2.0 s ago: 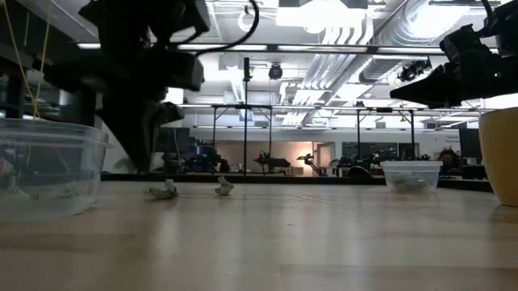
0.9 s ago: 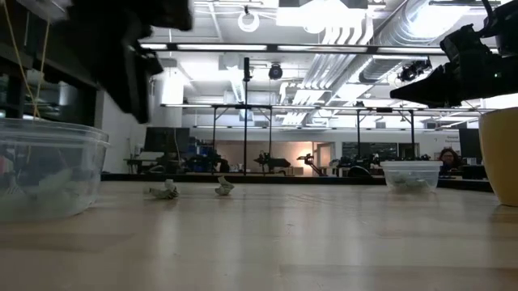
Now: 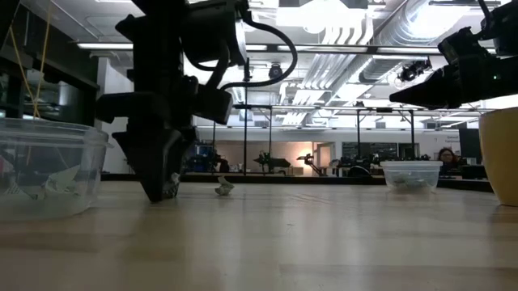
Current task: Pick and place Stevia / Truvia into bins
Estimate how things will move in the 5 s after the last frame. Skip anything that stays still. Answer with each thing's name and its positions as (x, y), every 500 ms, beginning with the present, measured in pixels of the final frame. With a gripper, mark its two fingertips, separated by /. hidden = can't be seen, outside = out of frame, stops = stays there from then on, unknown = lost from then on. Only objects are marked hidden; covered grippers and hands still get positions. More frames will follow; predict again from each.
crumpled green-white sweetener packet: (62, 182) (62, 182) (62, 182) (59, 194) (58, 198) stops
crumpled green-white sweetener packet: (165, 188) (164, 179) (115, 95) (68, 157) (60, 176) stops
crumpled pale sweetener packet: (224, 187) (224, 187) (224, 187) (224, 187) (224, 187) (226, 186) (228, 185) (202, 129) (115, 97) (88, 123) (79, 162)
robot's left gripper: (171, 199)/(156, 205) (168, 190)/(164, 191) (133, 97)/(130, 92) (110, 118)/(92, 102) (223, 127)/(222, 123) (228, 183)/(226, 183) (223, 197)/(219, 199) (212, 143)/(210, 140) (116, 106)/(110, 102) (114, 118)/(96, 109) (196, 109)/(195, 107)
robot's right gripper: (391, 100)/(391, 100) (391, 101)/(391, 101) (391, 101)/(391, 101) (391, 105)/(390, 105) (391, 105)/(390, 105) (390, 109)/(390, 109) stops

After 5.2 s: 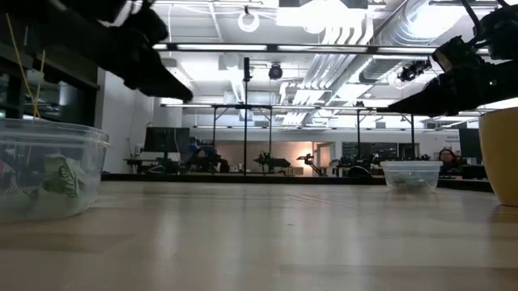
robot's left gripper: (191, 98)/(190, 94) (152, 66)/(149, 62) (135, 76)/(133, 74) (132, 83)/(131, 82) stops
robot's right gripper: (389, 109)/(389, 109) (389, 102)/(389, 102) (392, 80)/(392, 80) (394, 88)/(394, 88) stops

